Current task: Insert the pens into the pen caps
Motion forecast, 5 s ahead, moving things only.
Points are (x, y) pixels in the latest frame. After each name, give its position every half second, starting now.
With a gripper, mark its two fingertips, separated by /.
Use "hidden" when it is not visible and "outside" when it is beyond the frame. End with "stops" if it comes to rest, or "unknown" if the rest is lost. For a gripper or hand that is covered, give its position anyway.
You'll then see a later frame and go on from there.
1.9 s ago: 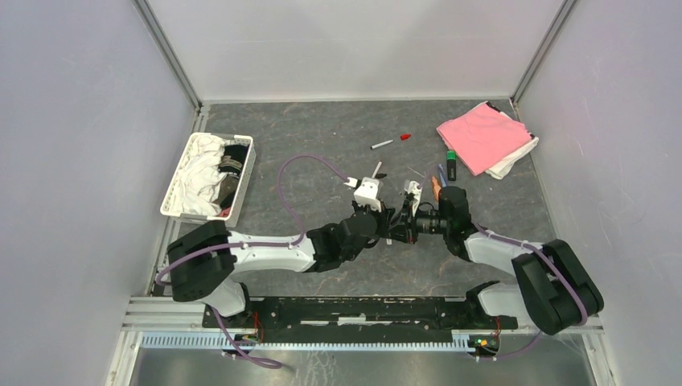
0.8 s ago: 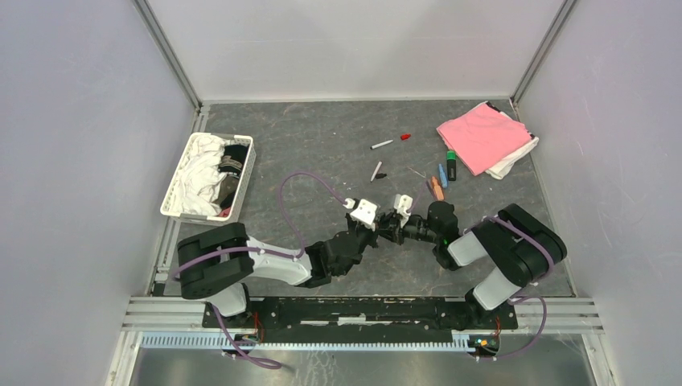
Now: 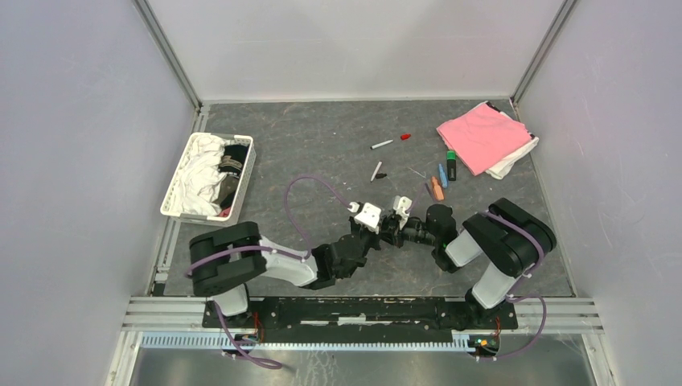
white pen with blue cap: hidden (376, 207) (372, 198) (372, 201) (374, 210) (374, 211) (376, 214) (383, 217) (387, 219) (384, 216) (397, 200)
robot's left gripper: (385, 218)/(385, 218) (377, 206)/(381, 208) (362, 211)/(381, 222) (345, 178)/(364, 193) (369, 190)/(380, 202) (376, 191)/(382, 196) (381, 195)/(381, 195) (376, 202)/(376, 202) (380, 210)/(380, 210) (368, 198)/(378, 205) (338, 191)/(357, 200)
robot's right gripper: (369, 228)/(370, 226) (362, 218)/(362, 216) (362, 200)/(362, 198) (365, 211)/(365, 210) (366, 219)/(366, 217) (366, 219)/(366, 218) (367, 219)/(367, 218) (375, 220)/(375, 218) (380, 227)/(380, 225) (377, 222)/(377, 220) (394, 202)/(395, 201)

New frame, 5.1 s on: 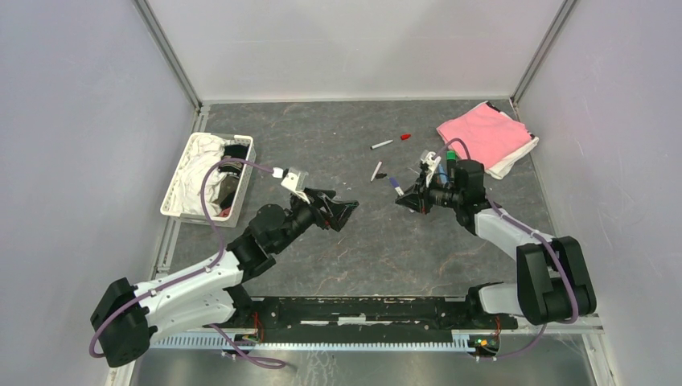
white pen with blue cap: (402, 195) (408, 178) stops
white pen with red tip: (376, 171) (376, 171) (376, 171) (376, 171) (376, 171) (376, 171) (376, 171) (376, 171) (375, 171) (372, 173) (368, 185)
robot's left gripper: (336, 192)/(356, 200) (332, 191)/(353, 199) (308, 146)/(330, 148) (257, 97)/(281, 93) (293, 154)/(311, 152) (307, 168)/(328, 169) (303, 170)/(324, 171) (302, 172)/(323, 173) (302, 173)/(322, 173) (301, 174)/(322, 175) (307, 182)/(326, 184)
robot's right gripper: (397, 199)/(398, 197) (408, 177)/(414, 175) (434, 152)/(460, 138) (508, 95)/(558, 76) (420, 173)/(436, 152) (383, 141)/(392, 127) (374, 158)/(382, 152) (374, 160)/(383, 158) (374, 164)/(381, 163) (375, 167)/(377, 167) (367, 179)/(368, 179)

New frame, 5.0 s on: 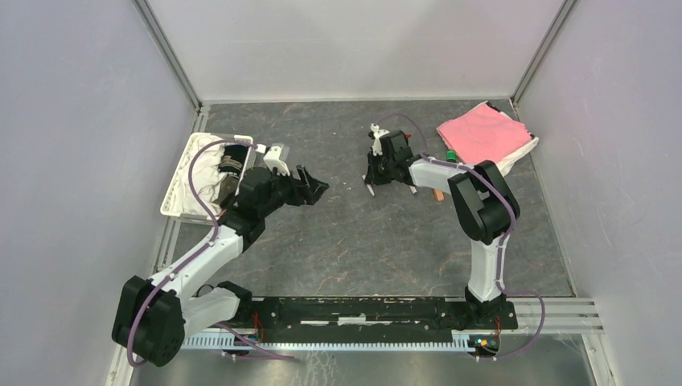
white pen with red tip: (368, 186) (364, 197) (361, 202) (359, 201) (355, 202) (348, 201) (341, 199) stops
red pen cap: (405, 136) (405, 136) (405, 136) (405, 136) (405, 136) (405, 136) (405, 136) (407, 142) (412, 161) stops
robot's left gripper: (308, 183)/(327, 185) (329, 210)/(342, 207) (352, 207)/(361, 204) (361, 205)/(366, 203) (365, 202)/(365, 202) (354, 203)/(354, 203) (344, 203)/(344, 203) stops
robot's right gripper: (367, 181)/(368, 180) (365, 198)/(366, 198) (360, 195)/(360, 195) (359, 195)/(359, 195) (358, 192)/(366, 193) (393, 135)/(405, 124) (403, 127)/(413, 123) (402, 132)/(408, 131) (409, 157)/(415, 155) (412, 152)/(421, 149) (415, 162)/(427, 164)

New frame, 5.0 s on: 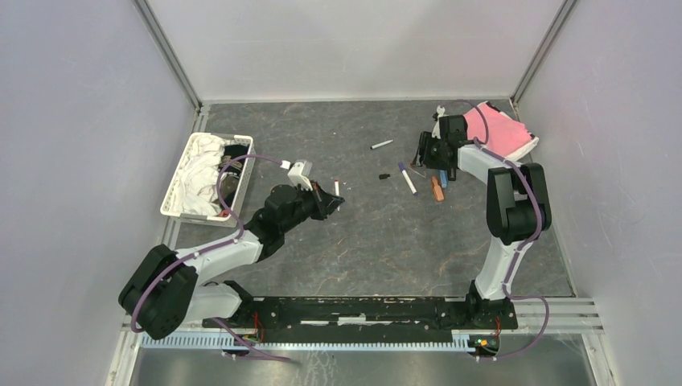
white pen with red tip: (338, 195) (335, 196) (332, 193) (326, 191) (309, 194) (301, 199) (307, 202) (315, 206) (343, 215) (367, 222) (377, 222)
red pen cap: (416, 162) (416, 162) hidden (402, 151) (365, 194) (345, 222) (346, 221) (347, 220) hidden hidden hidden
robot's left gripper: (342, 198)/(342, 198) (340, 199)/(340, 199) (338, 197)/(338, 197) (332, 195)/(332, 195) (313, 197)/(313, 197) (305, 201)/(305, 201) (305, 202)/(305, 202) (325, 213)/(325, 213) (364, 218)/(364, 218) (370, 226)/(370, 226) (370, 229)/(370, 229)
robot's right gripper: (415, 163)/(428, 165) (411, 160)/(419, 161) (418, 162)/(420, 162) (408, 157)/(410, 156) (363, 198)/(364, 195) (348, 228)/(347, 217) (358, 212)/(359, 198) (371, 198)/(373, 182) (386, 214)/(375, 195) (378, 223)/(366, 210) (367, 219)/(367, 219)

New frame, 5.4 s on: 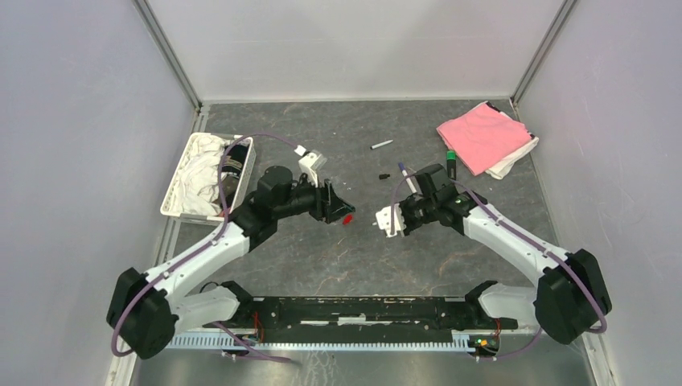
white pen with red tip: (385, 222) (393, 219) (401, 217) (402, 218) (400, 215) (387, 198) (375, 181) (370, 182) stops
red pen cap: (347, 220) (347, 220) (347, 220) (347, 220) (347, 215) (346, 186) (345, 159) (352, 159) stops
robot's left gripper: (343, 201)/(354, 208) (340, 211)/(356, 217) (344, 213)/(353, 218) (347, 218)/(350, 220) (348, 219)/(348, 219) (350, 175)/(350, 175) (345, 156)/(345, 156) (353, 156)/(353, 156) stops
robot's right gripper: (386, 220)/(385, 219) (395, 217)/(395, 217) (397, 220)/(397, 219) (398, 221)/(398, 221) (398, 220)/(398, 220) (391, 203)/(391, 203) (369, 190)/(369, 189) (363, 193)/(363, 192) stops

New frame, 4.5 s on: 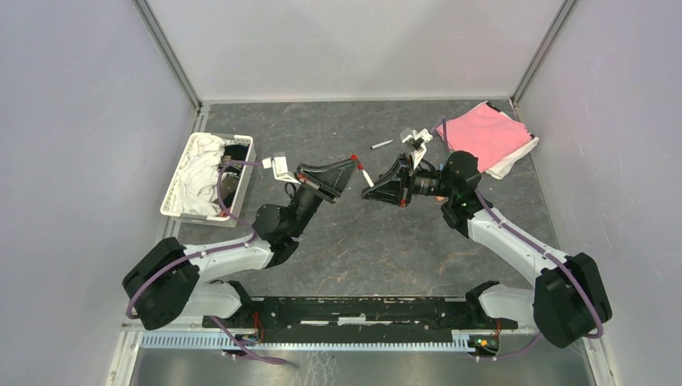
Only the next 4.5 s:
white pen with red tip: (369, 180) (369, 180) (369, 180) (369, 180) (369, 180) (370, 181) (371, 187) (373, 194) stops
red pen cap: (357, 162) (356, 161) (356, 161) (358, 163) (361, 165) (363, 167) (363, 175) (365, 183) (366, 182) (370, 180)
robot's left gripper: (357, 159)/(357, 159) (355, 158)/(355, 158) (356, 158)/(356, 158) (358, 160)/(358, 160) (362, 164)/(362, 164) (365, 167)/(368, 169) (347, 170)/(361, 178) (359, 160)/(370, 169) (369, 167)/(370, 169) (378, 166)/(378, 166)

